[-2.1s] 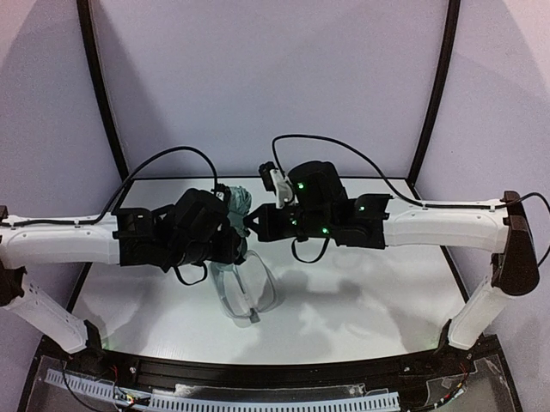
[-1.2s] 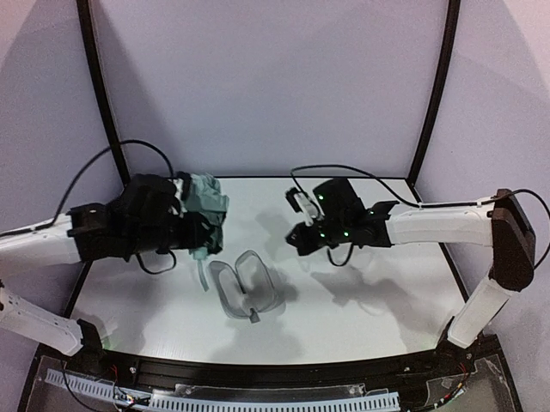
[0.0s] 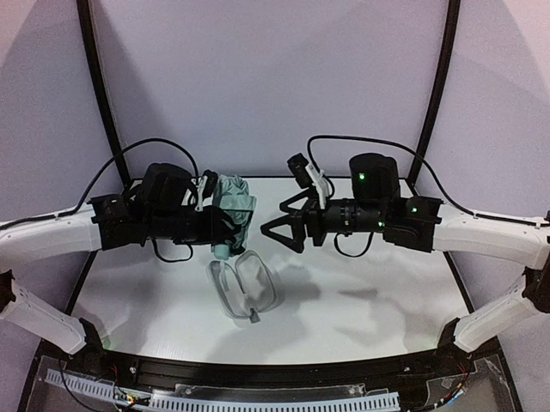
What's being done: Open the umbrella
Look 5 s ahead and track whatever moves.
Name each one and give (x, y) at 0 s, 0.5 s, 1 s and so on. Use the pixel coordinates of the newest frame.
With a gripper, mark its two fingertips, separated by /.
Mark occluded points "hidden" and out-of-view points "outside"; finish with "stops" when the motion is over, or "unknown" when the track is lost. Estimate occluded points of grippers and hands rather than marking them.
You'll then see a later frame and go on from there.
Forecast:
mint green folding umbrella: (232, 215) (252, 213) (266, 214) (268, 213) (283, 201) (286, 200) (285, 201) (284, 200) (284, 201) (287, 195) (291, 188)
left gripper: (240, 228)/(227, 221) (262, 227)/(250, 219) (276, 231)/(265, 223) (277, 229)/(269, 221) (262, 237)/(259, 233) (281, 242)/(276, 233) (287, 239)/(281, 231) (282, 241)/(276, 233) (271, 240)/(267, 234) (275, 234)/(271, 228) (284, 226)/(279, 219)
right gripper: (261, 228)/(280, 206) (252, 209)/(270, 199) (249, 197)/(267, 185) (255, 193)/(268, 184) (276, 180)/(287, 174) (281, 179)/(290, 173) (281, 181)/(290, 175) (282, 178)/(291, 172) (284, 177)/(293, 171) (286, 172)/(295, 166) (288, 165)/(297, 160)

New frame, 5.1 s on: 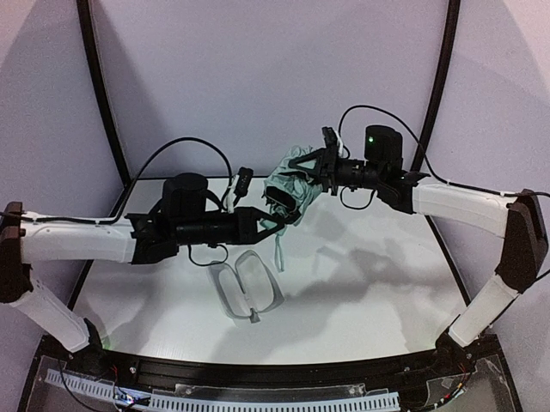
mint green folding umbrella: (292, 186) (295, 181) (292, 181) (290, 180) (286, 175) (282, 169) (281, 168) (281, 168) (278, 168) (294, 164) (309, 152)
left gripper: (285, 224)/(280, 217) (297, 215)/(292, 208) (297, 211)/(292, 205) (291, 211)/(286, 205) (288, 206)/(283, 200) (286, 201)/(281, 195) (288, 210)/(284, 205) (288, 215)/(284, 211) (281, 208)/(277, 203) (274, 233)/(269, 228) (239, 253)/(235, 248)
right gripper: (289, 164)/(297, 159) (288, 152)/(298, 148) (286, 154)/(296, 149) (288, 159)/(298, 153) (284, 164)/(294, 157) (279, 169)/(290, 161) (278, 174)/(289, 165) (278, 176)/(290, 167) (278, 175)/(290, 166) (295, 163)/(305, 155) (318, 139)/(327, 132)

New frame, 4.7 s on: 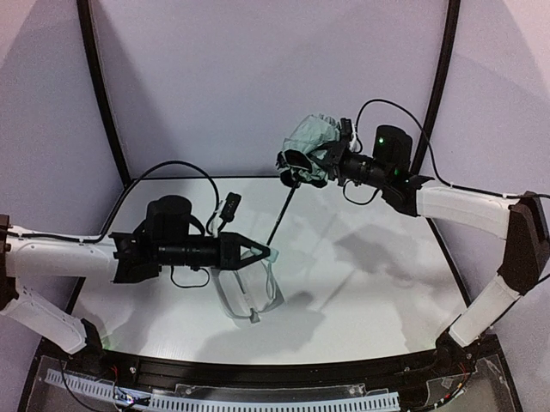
mint green folding umbrella: (305, 161) (313, 144) (358, 132) (340, 140) (317, 149) (250, 113) (170, 65) (226, 147) (299, 109) (222, 150) (351, 171)
left gripper: (271, 253)/(266, 248) (211, 253)/(208, 248) (193, 251)/(191, 246) (229, 244)/(226, 240) (269, 237)/(265, 232) (248, 197)/(244, 193) (213, 148)/(208, 145) (226, 188)/(221, 184) (264, 197)/(261, 193) (233, 188)/(229, 184) (289, 228)/(286, 223)
right gripper: (307, 154)/(316, 147) (329, 125)/(337, 119) (365, 119)/(374, 114) (349, 127)/(359, 122) (330, 137)/(341, 130) (351, 154)/(364, 158) (382, 173)/(398, 192) (388, 184)/(402, 205) (386, 189)/(401, 211) (392, 189)/(406, 209) (376, 182)/(391, 181)

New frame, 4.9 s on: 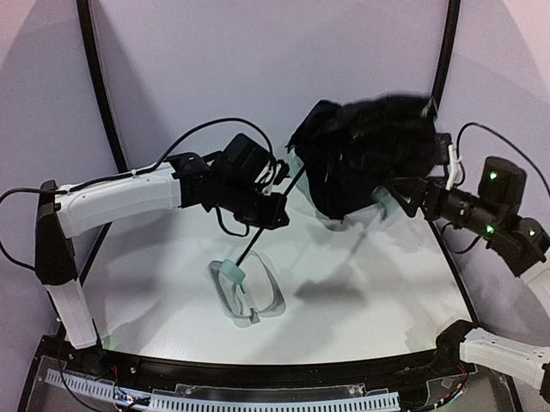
mint green folding umbrella: (352, 163) (349, 204) (350, 224) (354, 229) (362, 221) (370, 207) (372, 192) (345, 154) (337, 130) (343, 124) (335, 117)
left gripper: (289, 222)/(286, 218) (289, 249)/(287, 244) (290, 263)/(288, 259) (292, 270)/(290, 266) (284, 277)/(283, 273) (275, 282)/(274, 278) (274, 275)/(273, 272) (275, 242)/(274, 239) (282, 221)/(281, 218) stops
right gripper: (385, 183)/(400, 182) (340, 177)/(355, 179) (323, 185)/(338, 188) (325, 202)/(340, 206) (338, 175)/(351, 179) (353, 138)/(362, 143) (384, 115)/(407, 110) (399, 118)/(415, 108) (371, 161)/(382, 152) (346, 188)/(352, 182) (345, 194)/(348, 186)

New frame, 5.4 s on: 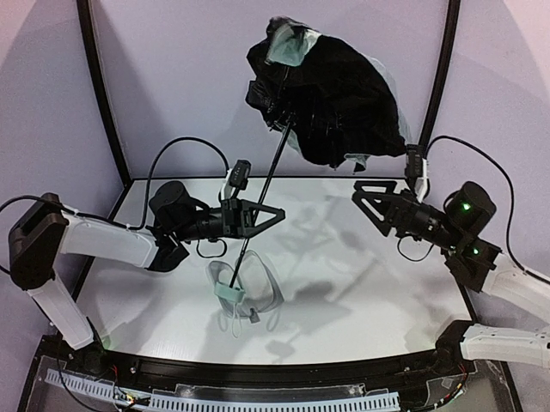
mint green folding umbrella: (320, 110) (309, 106) (296, 109) (290, 119) (300, 135) (273, 136) (261, 129) (274, 118) (278, 106) (281, 106) (288, 104)
left gripper: (284, 215)/(284, 212) (284, 217)/(284, 214) (263, 219)/(260, 215) (249, 224)/(246, 221) (245, 230)/(242, 227) (238, 226)/(236, 222) (246, 220)/(245, 217) (259, 216)/(258, 212) (264, 211)/(263, 208) (268, 212)/(266, 208) (273, 213)/(271, 210)
right gripper: (352, 197)/(356, 183) (319, 180)/(337, 174) (306, 155)/(323, 150) (305, 139)/(321, 132) (324, 135)/(336, 127) (303, 148)/(317, 141) (272, 148)/(286, 143) (256, 131)/(268, 129) (256, 120)/(264, 118) (262, 113)/(268, 111) (266, 108)/(271, 105)

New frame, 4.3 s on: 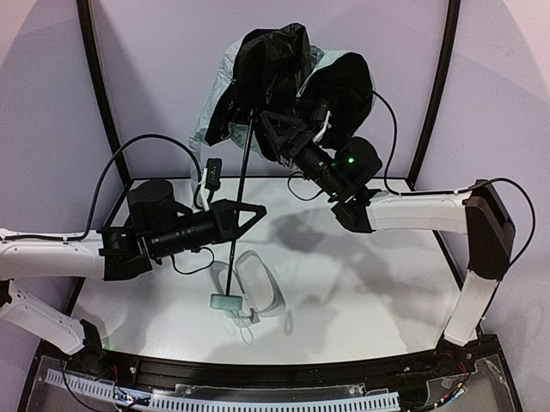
mint green folding umbrella: (278, 107) (286, 104) (293, 102) (293, 104) (294, 103) (300, 97) (299, 104) (298, 113) (299, 112) (300, 105) (288, 102)
left gripper: (266, 211)/(265, 208) (271, 213)/(270, 209) (276, 214)/(274, 211) (277, 216)/(276, 213) (279, 216)/(277, 213) (281, 216)/(279, 213) (279, 230)/(278, 227) (277, 247)/(276, 243) (275, 244)/(274, 240) (273, 229)/(272, 226) (274, 217)/(273, 213)
right gripper: (260, 114)/(266, 112) (264, 110)/(270, 107) (268, 105)/(274, 102) (267, 111)/(271, 106) (266, 111)/(270, 107) (266, 110)/(270, 106) (266, 118)/(271, 114) (266, 127)/(273, 123) (267, 122)/(274, 119) (268, 111)/(275, 108) (269, 118)/(276, 114)

